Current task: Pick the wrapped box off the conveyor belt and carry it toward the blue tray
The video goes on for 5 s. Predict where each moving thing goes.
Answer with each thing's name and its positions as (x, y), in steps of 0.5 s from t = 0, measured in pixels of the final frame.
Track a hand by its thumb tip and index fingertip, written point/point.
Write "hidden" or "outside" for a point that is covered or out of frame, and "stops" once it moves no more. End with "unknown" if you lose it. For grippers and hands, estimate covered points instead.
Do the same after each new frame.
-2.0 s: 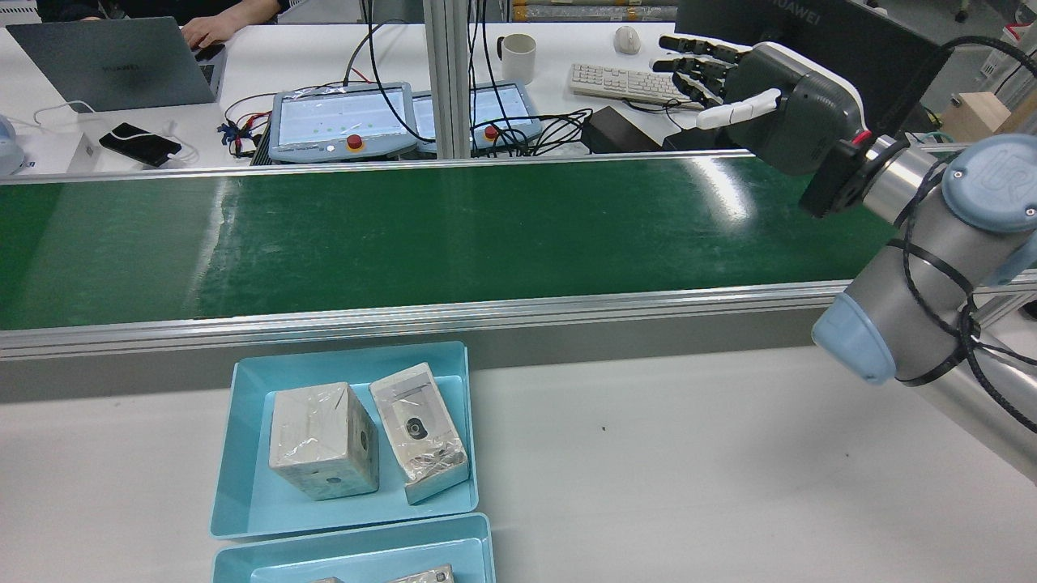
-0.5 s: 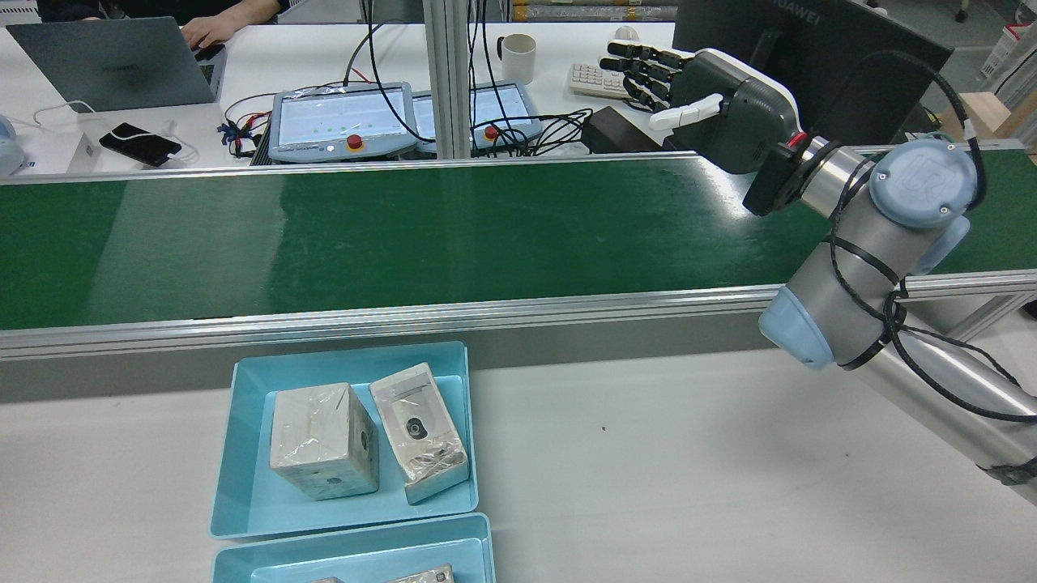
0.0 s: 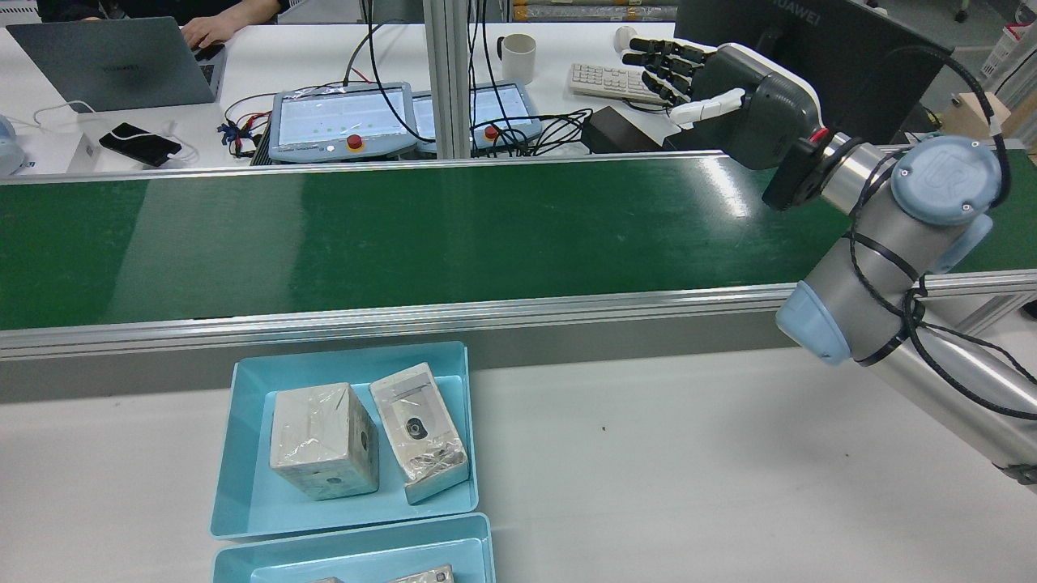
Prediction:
plastic-wrapped white box: hidden hidden hidden hidden hidden (1, 215) (4, 203) (15, 196) (27, 192) (45, 188) (65, 187)
five-fingered robot hand: (669, 115)/(629, 42) (676, 117)/(637, 47) (680, 110)/(638, 40) (686, 103)/(644, 32) (688, 102)/(644, 32) (689, 102)/(644, 34) (690, 102)/(645, 34) (691, 103)/(646, 35) (693, 106)/(648, 38) (695, 104)/(651, 36) (676, 120)/(634, 54)
human hand: (183, 32)/(181, 47) (183, 32)/(181, 47) (183, 32)/(181, 47) (183, 32)/(181, 47) (183, 32)/(181, 47) (183, 32)/(181, 47) (183, 32)/(181, 47) (183, 41)/(190, 59) (187, 55)/(196, 72) stops

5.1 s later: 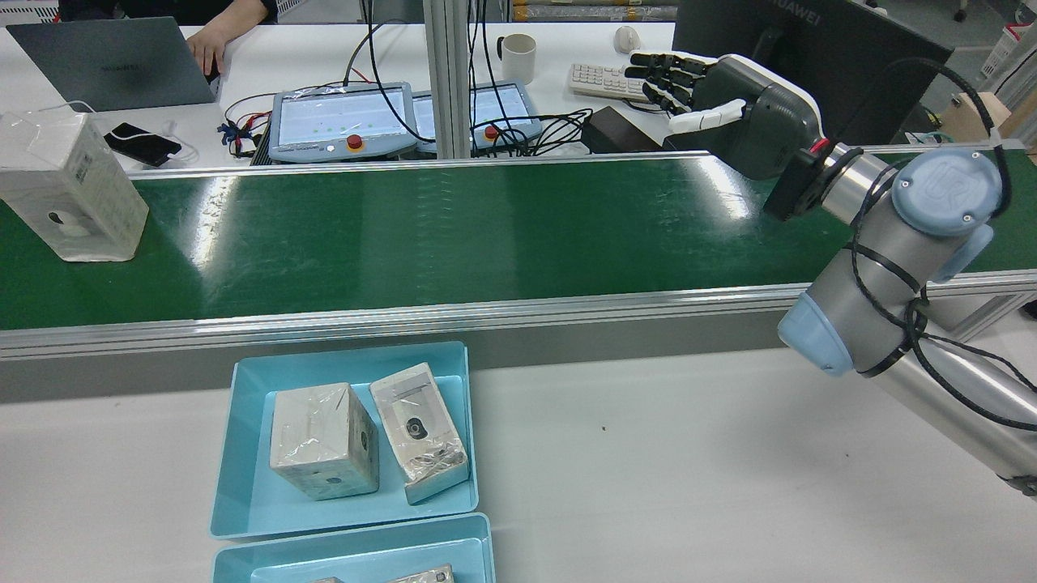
plastic-wrapped white box: (70, 186) (91, 185) (117, 184) (143, 183) (168, 181) (193, 180) (216, 179) (243, 178) (269, 177) (295, 177) (319, 176)
five-fingered robot hand: (671, 125)/(630, 58) (630, 154)/(604, 86) (629, 144)/(606, 68) (630, 141)/(593, 66) (618, 149)/(587, 75) (606, 157)/(580, 84) (608, 158)/(583, 88) (645, 162)/(622, 89) (640, 156)/(619, 83) (636, 150)/(615, 77) (635, 150)/(610, 81)
human hand: (188, 57)/(199, 75) (188, 55)/(201, 71) (186, 48)/(195, 63) (180, 34)/(181, 47) stops

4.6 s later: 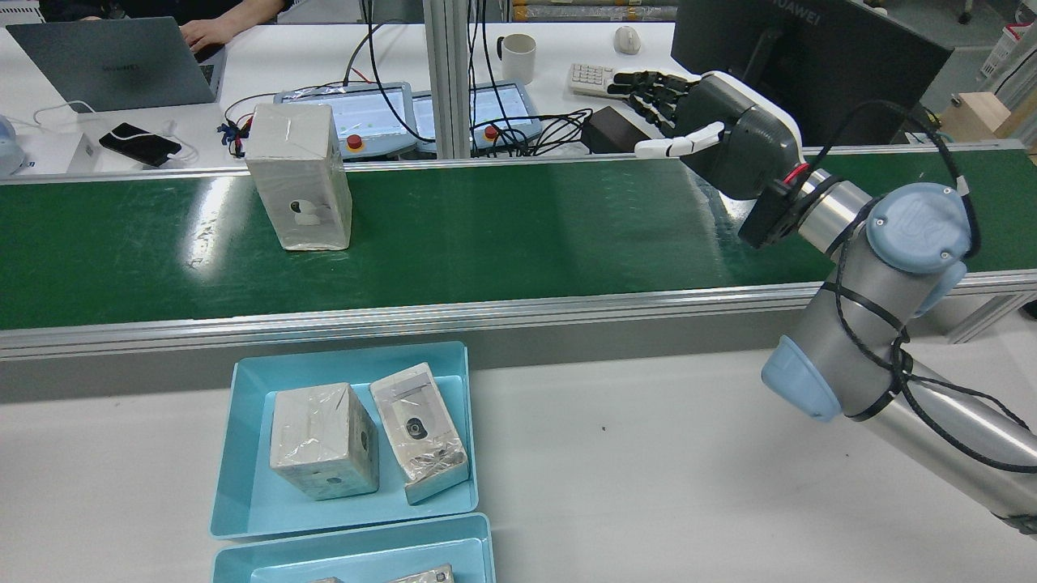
plastic-wrapped white box: (300, 177) (324, 175) (350, 174) (376, 173) (400, 172) (425, 172) (449, 171) (474, 169) (499, 168) (521, 168) (544, 167)
five-fingered robot hand: (635, 149)/(614, 76) (635, 150)/(609, 82) (625, 156)/(600, 92) (602, 164)/(580, 95) (584, 170)/(554, 93) (594, 169)/(565, 101) (606, 163)/(582, 99) (606, 162)/(583, 94) (599, 167)/(577, 92) (581, 176)/(564, 104) (563, 184)/(551, 116)

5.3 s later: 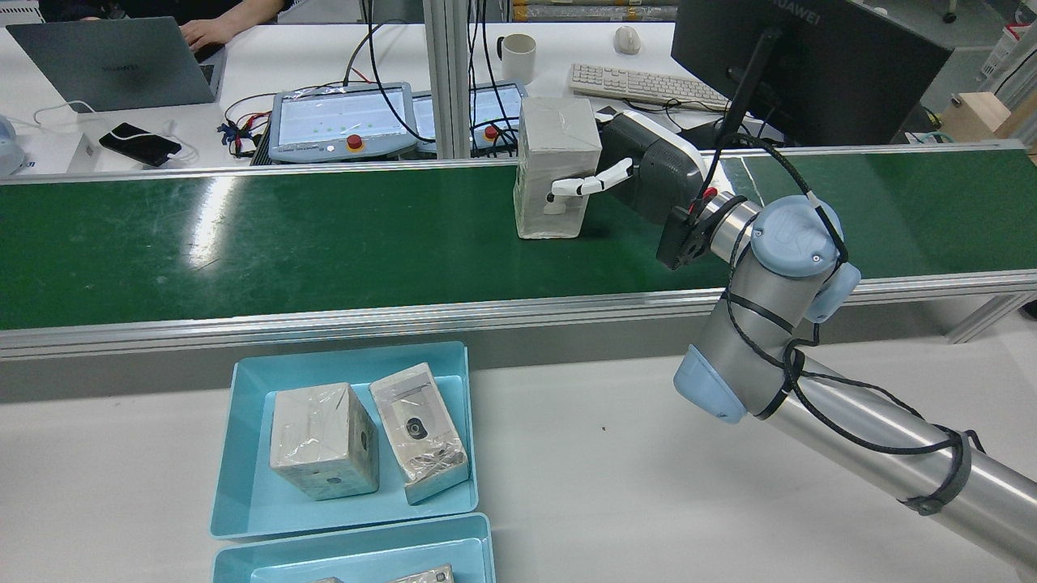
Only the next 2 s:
plastic-wrapped white box: (557, 167) (580, 154) (541, 178) (436, 332) (401, 390)
five-fingered robot hand: (553, 189)/(543, 123) (575, 186)/(559, 107) (535, 188)/(518, 117) (426, 325)/(405, 259) (399, 427)/(378, 317)

